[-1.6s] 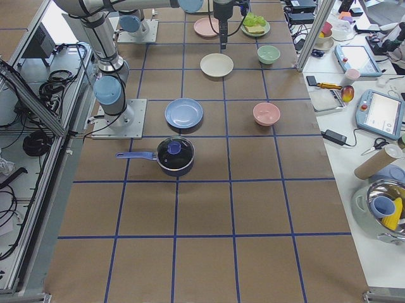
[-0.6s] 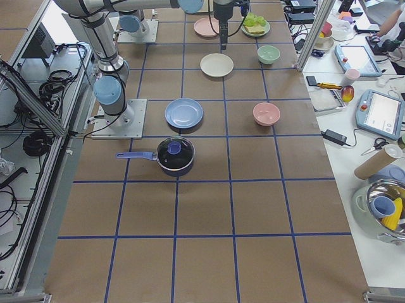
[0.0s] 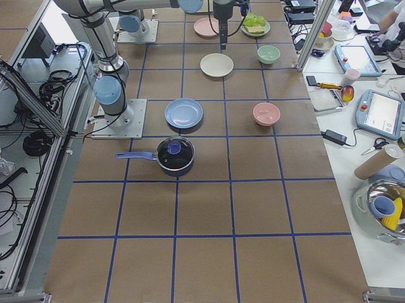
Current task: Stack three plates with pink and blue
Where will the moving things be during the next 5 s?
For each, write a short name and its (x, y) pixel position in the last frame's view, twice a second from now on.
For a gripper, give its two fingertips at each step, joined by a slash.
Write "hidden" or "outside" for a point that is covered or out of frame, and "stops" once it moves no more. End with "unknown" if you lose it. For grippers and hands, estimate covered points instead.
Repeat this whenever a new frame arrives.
blue plate: (184, 113) (184, 113) (184, 113) (184, 113) (184, 113) (184, 113) (184, 113) (189, 111) (203, 98) (214, 82) (220, 73)
pink plate: (208, 27) hidden hidden hidden (208, 27) (208, 27) (208, 27) (208, 27) (215, 25) (220, 28) (220, 36)
robot's left gripper: outside outside/(209, 4) (213, 12)/(210, 20) (212, 23)/(208, 30) (210, 27)/(206, 34) (208, 30)/(204, 37) (207, 34)/(203, 40) (206, 36)/(205, 38) (209, 32)/(208, 33) (213, 34)/(212, 35) (209, 43)/(209, 44)
robot's right gripper: (223, 37)/(224, 49) (220, 36)/(220, 49) (209, 51)/(210, 64) (201, 78)/(207, 91) (193, 106)/(201, 118) (190, 116)/(197, 128) (191, 123)/(195, 128) (198, 122)/(199, 124) (210, 112)/(211, 113) (216, 92)/(216, 93) (220, 84)/(220, 84)

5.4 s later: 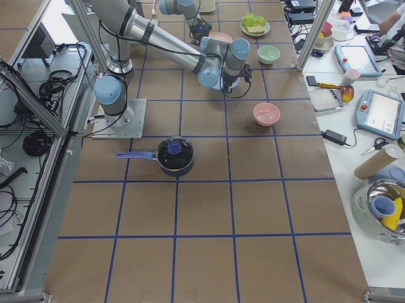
robot's left gripper: (206, 48)/(206, 48) (200, 54)/(199, 55) (196, 58)/(195, 59) (198, 63)/(197, 63) (198, 66)/(197, 66) (198, 66)/(198, 66) (199, 65)/(199, 66) (201, 66)/(200, 66) (203, 66)/(201, 67) (209, 57)/(196, 64) (209, 43)/(196, 52)

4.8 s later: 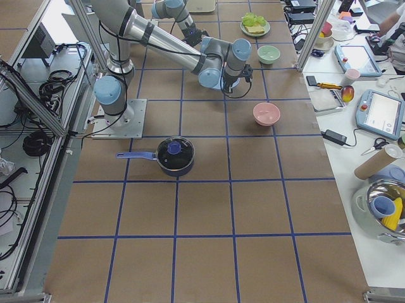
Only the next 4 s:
blue plate: (223, 78) (219, 70) (216, 64) stops
robot's left gripper: (209, 50)/(197, 58) (210, 31)/(197, 41) (213, 10)/(201, 20) outside/(205, 2) outside outside outside outside outside
robot's right gripper: (224, 90)/(224, 91) (221, 82)/(221, 83) (216, 72)/(216, 73) (215, 70)/(215, 71) (220, 66)/(220, 74) (227, 52)/(228, 65) (216, 43)/(217, 56) (214, 40)/(214, 53) (214, 40)/(215, 53)

